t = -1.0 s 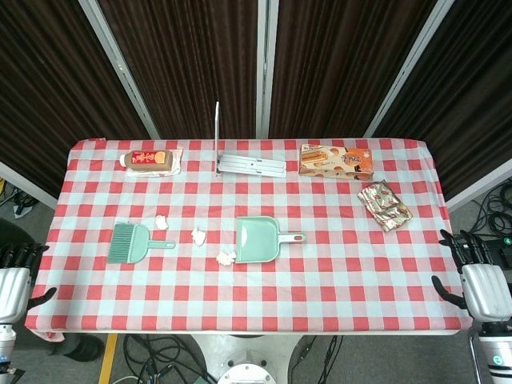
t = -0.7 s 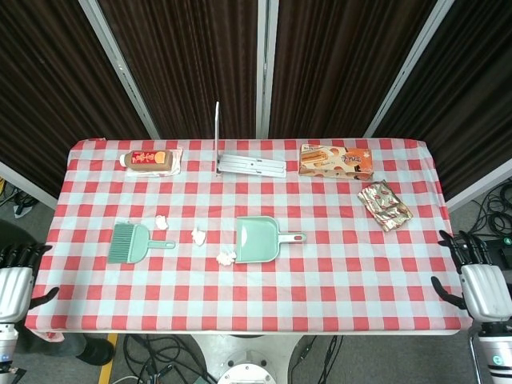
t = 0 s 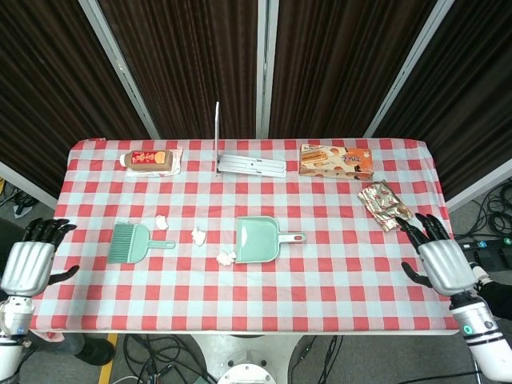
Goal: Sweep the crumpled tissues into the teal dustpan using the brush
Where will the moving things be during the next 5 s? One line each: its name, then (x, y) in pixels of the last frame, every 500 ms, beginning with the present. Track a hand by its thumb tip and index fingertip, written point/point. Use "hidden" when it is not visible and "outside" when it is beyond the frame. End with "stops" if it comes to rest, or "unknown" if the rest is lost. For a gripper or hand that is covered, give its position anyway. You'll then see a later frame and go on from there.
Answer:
teal hand brush: (140, 243) (140, 243) (140, 243) (140, 243) (140, 243) (141, 243) (142, 241) (137, 238) (134, 236) (136, 235) (137, 232)
left robot hand: (78, 267)/(76, 226) (129, 251)/(136, 221) (157, 247)/(167, 221) (169, 248)/(175, 230) (171, 249)/(176, 235) (171, 249)/(176, 235) (167, 246)/(172, 233) (156, 241)/(159, 225) (151, 239)/(153, 221) (152, 238)/(154, 220) (151, 235)/(154, 217)
right robot hand: (403, 263)/(396, 218) (389, 246)/(378, 201) (398, 246)/(388, 201) (406, 249)/(398, 203) (411, 250)/(405, 204) (411, 252)/(406, 206) (392, 253)/(384, 211) (341, 250)/(327, 218) (307, 246)/(293, 222) (294, 243)/(283, 222) (291, 243)/(280, 222)

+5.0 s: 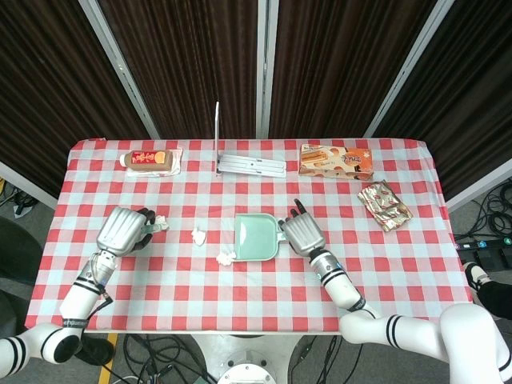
teal hand brush: (137, 232) (144, 221) (172, 228) (198, 239) (219, 247) (233, 247) (218, 245) (234, 246) (250, 247) (226, 234) (172, 227)
teal dustpan: (266, 237) (272, 241) (268, 249) (258, 246) (254, 245) (253, 246) (254, 247) (250, 247) (250, 247) (256, 242) (269, 240)
small crumpled white tissue: (162, 222) (162, 222) hidden hidden hidden (238, 249) (239, 249) (246, 253) hidden (244, 242) (255, 241)
crumpled white tissue: (198, 237) (198, 237) (198, 237) hidden hidden (238, 258) (238, 258) (243, 260) hidden (256, 248) (268, 246)
crumpled white tissue: (226, 258) (226, 258) (226, 258) (226, 258) (224, 259) (233, 263) (232, 263) (238, 264) hidden (250, 256) (261, 254)
left robot hand: (151, 234)/(154, 217) (156, 218)/(159, 202) (183, 224)/(187, 207) (209, 238)/(214, 221) (230, 244)/(234, 226) (242, 242)/(243, 224) (228, 241)/(229, 224) (247, 242)/(247, 225) (257, 238)/(255, 222) (232, 226)/(231, 210) (186, 223)/(190, 207)
right robot hand: (290, 243)/(280, 222) (296, 246)/(286, 225) (289, 251)/(280, 232) (279, 248)/(270, 230) (278, 249)/(267, 229) (277, 250)/(266, 229) (277, 250)/(267, 230) (273, 251)/(262, 230) (273, 250)/(264, 229) (281, 246)/(271, 226) (296, 250)/(278, 215)

